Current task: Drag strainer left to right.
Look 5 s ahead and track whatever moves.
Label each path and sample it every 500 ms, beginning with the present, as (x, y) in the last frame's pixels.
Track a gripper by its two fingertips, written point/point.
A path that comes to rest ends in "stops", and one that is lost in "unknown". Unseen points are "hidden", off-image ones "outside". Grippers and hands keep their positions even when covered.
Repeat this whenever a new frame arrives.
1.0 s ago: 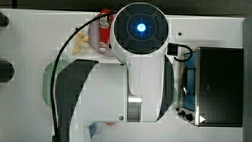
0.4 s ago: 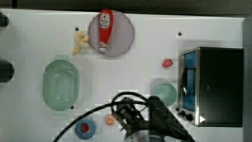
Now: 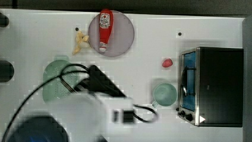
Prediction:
green oval strainer: (61, 85) (61, 85) (61, 85) (61, 85) (63, 85) (64, 85) (70, 83) (92, 82) (110, 80) (122, 81) (132, 81)
gripper: (116, 109)/(96, 88) (74, 102)/(62, 85) (52, 98)/(46, 80) (57, 98)/(55, 81) (75, 97)/(75, 82) (76, 96)/(76, 80) (83, 91)/(84, 75) (104, 91)/(106, 75) (122, 88)/(124, 73) (138, 88)/(139, 73) (143, 90)/(143, 74)

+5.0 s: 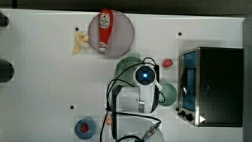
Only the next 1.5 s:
gripper: (143, 90)/(143, 74) (145, 89)/(137, 74) (149, 86)/(136, 67) (150, 103)/(133, 79)

